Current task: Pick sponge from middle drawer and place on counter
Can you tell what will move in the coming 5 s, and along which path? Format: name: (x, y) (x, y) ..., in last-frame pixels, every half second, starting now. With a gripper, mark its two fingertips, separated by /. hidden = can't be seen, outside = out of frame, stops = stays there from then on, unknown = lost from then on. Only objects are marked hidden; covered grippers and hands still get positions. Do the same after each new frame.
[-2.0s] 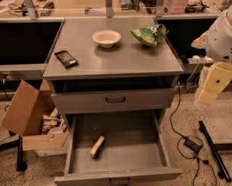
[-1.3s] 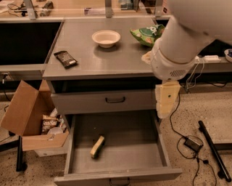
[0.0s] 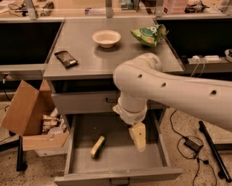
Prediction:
robot gripper with yellow fingers: (113, 109)/(141, 151) (113, 116)/(140, 155) (112, 124)/(139, 159) (112, 129)/(139, 162) (109, 130)/(136, 161) (103, 130)/(130, 157) (98, 132)/(124, 156) (94, 134)/(120, 157) (91, 136)/(117, 157) (94, 141)/(110, 154) (98, 144)/(105, 150)

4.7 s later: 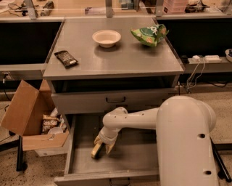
yellow and green sponge: (98, 147) (100, 146) (104, 140) (109, 136) (113, 136) (113, 118) (113, 102) (113, 89) (113, 76) (114, 67) (115, 61)
robot gripper with yellow fingers: (95, 143)/(107, 153) (99, 143)/(105, 148) (103, 136)/(109, 143) (108, 131)/(114, 140) (112, 131)/(119, 140) (114, 111)/(121, 122) (116, 96)/(123, 106) (115, 83)/(122, 94) (115, 70)/(121, 81) (115, 61)/(120, 72) (116, 55)/(120, 66)

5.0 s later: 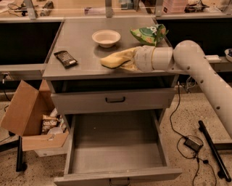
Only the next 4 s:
yellow and green sponge: (115, 61) (115, 53) (115, 49) (114, 54) (114, 57) (116, 59) (118, 60) (119, 59) (121, 60)
robot gripper with yellow fingers: (116, 55)/(120, 66) (116, 48)/(120, 60) (116, 44)/(120, 56) (118, 29)/(117, 60) (120, 21)/(117, 61) (125, 20)/(121, 64) (128, 17)/(125, 65) (130, 10)/(127, 59) (133, 2)/(130, 52)

